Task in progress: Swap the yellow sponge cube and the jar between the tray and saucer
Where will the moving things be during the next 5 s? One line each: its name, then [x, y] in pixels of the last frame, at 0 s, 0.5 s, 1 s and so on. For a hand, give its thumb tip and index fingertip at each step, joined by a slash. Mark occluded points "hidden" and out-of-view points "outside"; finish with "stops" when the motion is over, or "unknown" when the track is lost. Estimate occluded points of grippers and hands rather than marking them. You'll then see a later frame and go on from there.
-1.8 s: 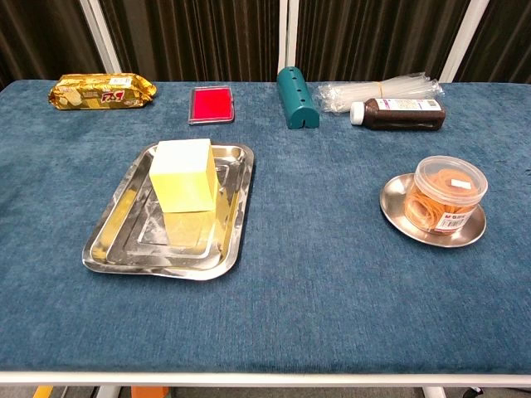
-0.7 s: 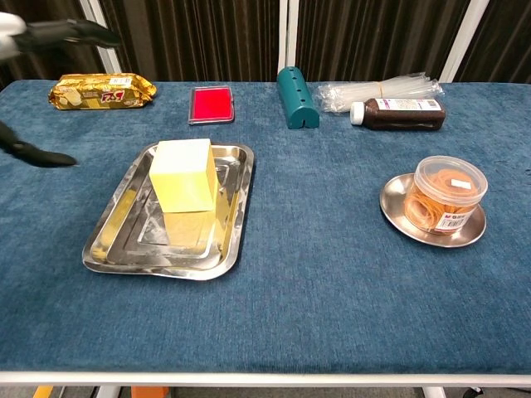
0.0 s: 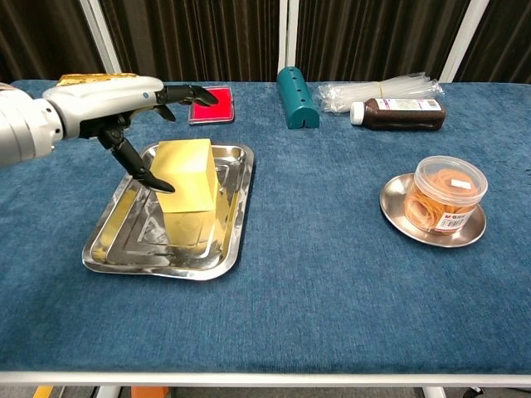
yellow sponge cube: [185, 176] [185, 176] [187, 174] [217, 155] [292, 129] [323, 151] [337, 162] stops
left robot hand: [174, 191]/[217, 102] [186, 196]/[225, 114] [199, 191]/[232, 126] [237, 162]/[263, 116] [312, 137]/[339, 92] [343, 161]/[368, 116] [344, 166]/[376, 114] [234, 142]/[265, 81] [98, 131]/[124, 59] [3, 147]/[25, 66] outside
right robot hand: outside outside outside outside outside outside outside outside outside [510, 209]/[473, 110] [463, 222]/[423, 130]

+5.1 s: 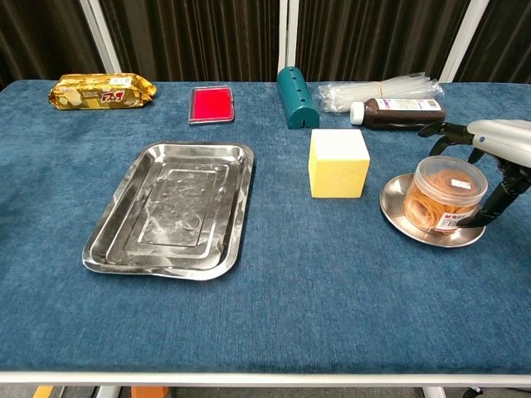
yellow sponge cube: [339, 163] [339, 163] [339, 163] [339, 163] [339, 163] [339, 163] [339, 163] [343, 157] [429, 154] [447, 185] [445, 192]
clear jar of rubber bands: [445, 196] [446, 188] [384, 172] [316, 197] [289, 211] stops
right robot hand: [457, 224]/[418, 133] [447, 212]/[419, 155] [388, 202]/[352, 137] [322, 225]/[284, 165] [302, 233]/[249, 157] [347, 182]/[288, 88] [354, 180]/[308, 103] [341, 175]/[313, 131] [425, 175]/[395, 132] [454, 200]/[417, 152] [492, 157]/[469, 79]

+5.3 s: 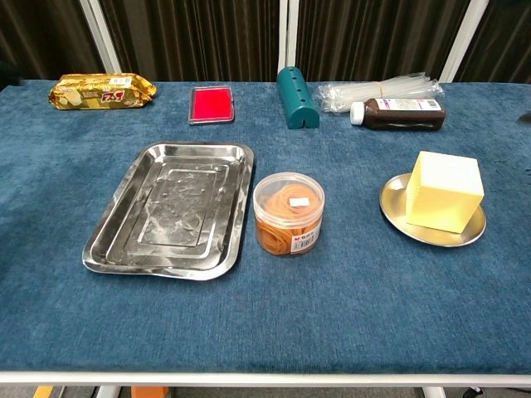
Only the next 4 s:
clear jar of rubber bands: [289, 214] [289, 214] [289, 214] [289, 214] [291, 207] [222, 161] [201, 174] [193, 177] [191, 176]
left robot hand: [0, 162]/[21, 81] [210, 187]/[265, 81] [295, 227]/[364, 143] [289, 249]/[354, 182] [297, 234]/[338, 194] [231, 183]/[263, 148] [209, 196]/[243, 157] [177, 188]/[221, 116] outside

